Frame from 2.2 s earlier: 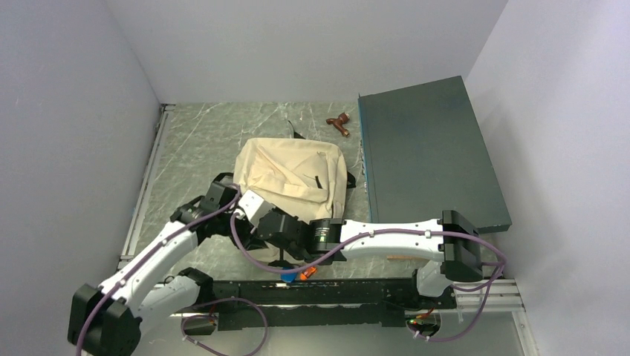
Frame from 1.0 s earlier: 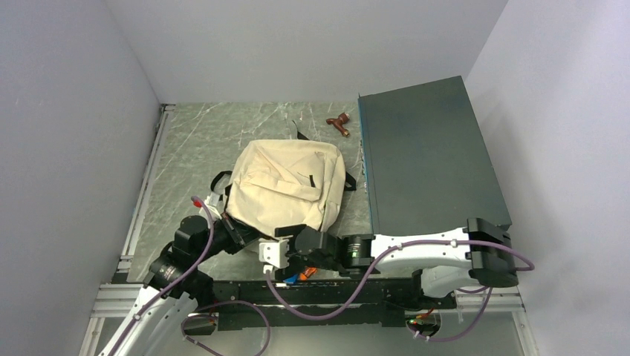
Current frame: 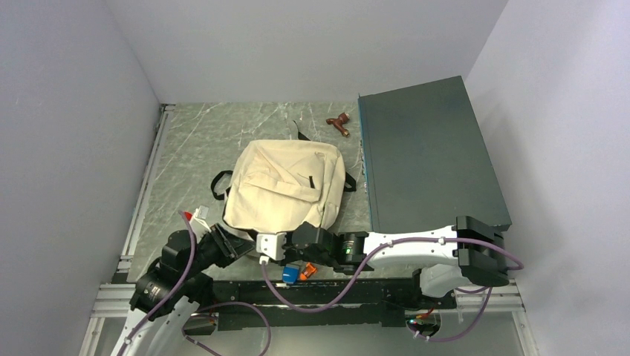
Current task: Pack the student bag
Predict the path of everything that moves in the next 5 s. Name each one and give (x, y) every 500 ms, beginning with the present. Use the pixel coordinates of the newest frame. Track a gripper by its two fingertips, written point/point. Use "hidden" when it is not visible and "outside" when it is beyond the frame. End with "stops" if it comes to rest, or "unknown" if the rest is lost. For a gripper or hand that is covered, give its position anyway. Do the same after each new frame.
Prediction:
robot's left gripper: (252, 245)/(256, 242) (246, 252)/(256, 251) (255, 251)/(264, 250) (273, 255)/(280, 255) (271, 247)/(279, 247) (270, 246)/(279, 246) (258, 243)/(258, 243) (226, 235)/(227, 235) (263, 252)/(274, 254) (269, 248)/(281, 249) (274, 243)/(277, 243)
robot's right gripper: (277, 237)/(277, 236) (278, 242)/(278, 241) (277, 241)/(277, 240) (277, 240)/(277, 239) (277, 240)/(277, 239) (277, 240)/(277, 239) (279, 241)/(279, 240) (291, 245)/(291, 244) (282, 245)/(282, 245) (280, 242)/(280, 241) (279, 241)/(279, 241)

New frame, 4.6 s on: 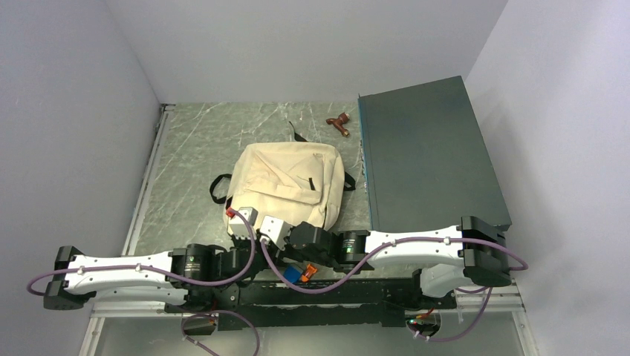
robot's left gripper: (270, 246)/(281, 247) (274, 242)/(274, 242) (248, 239)/(248, 239) (226, 230)/(226, 230) (233, 230)/(233, 230) (229, 229)/(229, 229) (228, 222)/(228, 222) (224, 220)/(224, 220) (224, 218)/(224, 218) (217, 210)/(217, 210) (215, 192)/(215, 192)
robot's right gripper: (280, 242)/(280, 241) (278, 241)/(279, 241) (274, 238)/(274, 238) (285, 244)/(285, 243) (243, 254)/(252, 222) (250, 233)/(250, 233) (257, 241)/(257, 240) (255, 243)/(255, 242) (253, 245)/(254, 244) (250, 243)/(250, 242) (250, 263)/(249, 240)

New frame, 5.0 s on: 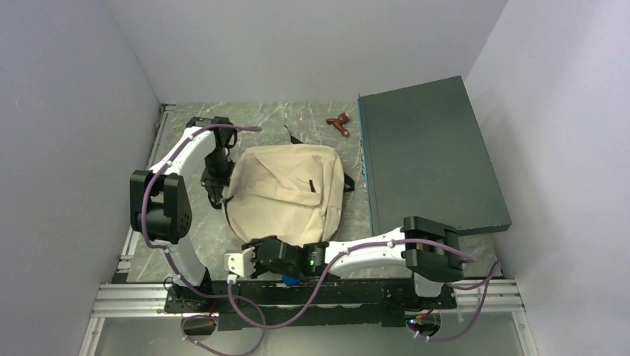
robot's left gripper: (217, 201)/(217, 201) (193, 161)/(218, 161) (284, 167)/(301, 174) (300, 177)/(309, 181) (305, 188)/(312, 191) (306, 192)/(306, 192) (301, 191)/(301, 191) (265, 163)/(265, 163) (243, 150)/(248, 148) (232, 182)/(248, 179) (244, 200)/(260, 191)
robot's right gripper: (251, 252)/(250, 242) (248, 245)/(263, 209) (270, 213)/(297, 189) (283, 212)/(310, 190) (288, 221)/(312, 201) (286, 234)/(307, 214) (275, 242)/(286, 224) (285, 250)/(285, 250) (281, 256)/(286, 247) (277, 256)/(294, 233) (278, 210)/(295, 197)

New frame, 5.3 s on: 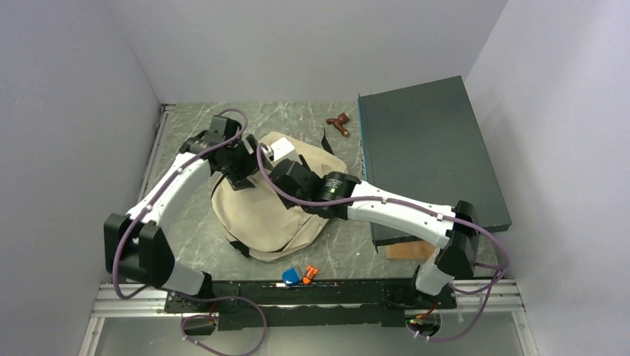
robot's left gripper: (254, 185)/(274, 170) (259, 190)/(266, 185) (266, 191)/(266, 191) (265, 192)/(265, 192) (265, 193)/(265, 193) (265, 193)/(265, 193) (266, 194)/(266, 194) (258, 201)/(267, 199) (273, 256)/(287, 264) (280, 262)/(297, 280) (288, 264)/(300, 281)
robot's right gripper: (286, 192)/(300, 182) (285, 188)/(299, 178) (276, 188)/(288, 180) (273, 192)/(288, 183) (268, 188)/(284, 179) (280, 179)/(280, 179) (282, 171)/(282, 170) stops

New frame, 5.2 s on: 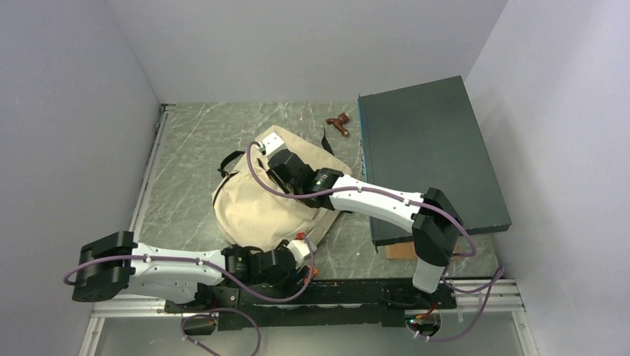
small blue block: hidden hidden (273, 197) (275, 193) (279, 193) (289, 191) (293, 192) (293, 193) hidden hidden hidden
robot's left gripper: (288, 266)/(300, 283) (286, 259)/(295, 268) (262, 201)/(270, 198) (275, 191)/(279, 183) (272, 195)/(277, 185) (282, 190)/(289, 176) (273, 186)/(278, 180) (290, 195)/(292, 194) (278, 208)/(290, 206) (286, 269)/(303, 272) (298, 268)/(313, 270)

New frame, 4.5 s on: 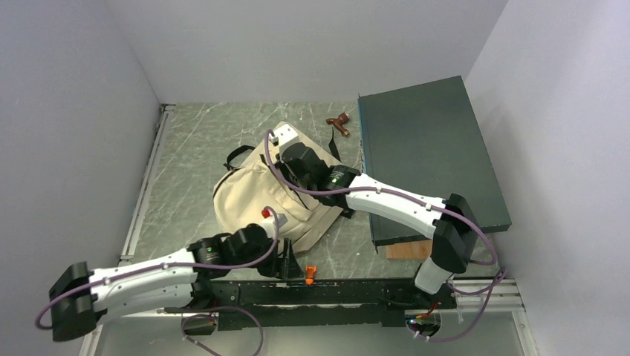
small orange marker: (310, 275) (310, 275) (311, 275) (306, 272) (278, 221) (286, 181) (289, 186) (291, 188) hidden hidden (295, 193)
robot's left gripper: (286, 269)/(303, 272) (298, 268)/(313, 269) (306, 273)/(317, 274) (303, 270)/(310, 270) (275, 224)/(281, 223) (279, 184)/(284, 180) (279, 182)/(292, 171) (260, 174)/(277, 168) (265, 181)/(273, 179) (266, 178)/(266, 178) (267, 178)/(267, 178)
robot's right gripper: (286, 171)/(286, 171) (286, 171)/(286, 171) (286, 172)/(286, 172) (287, 172)/(287, 172) (288, 174)/(288, 174) (287, 175)/(287, 175) (290, 171)/(290, 171) (290, 176)/(290, 176) (288, 178)/(289, 177) (269, 185)/(282, 178) (258, 162)/(271, 159)

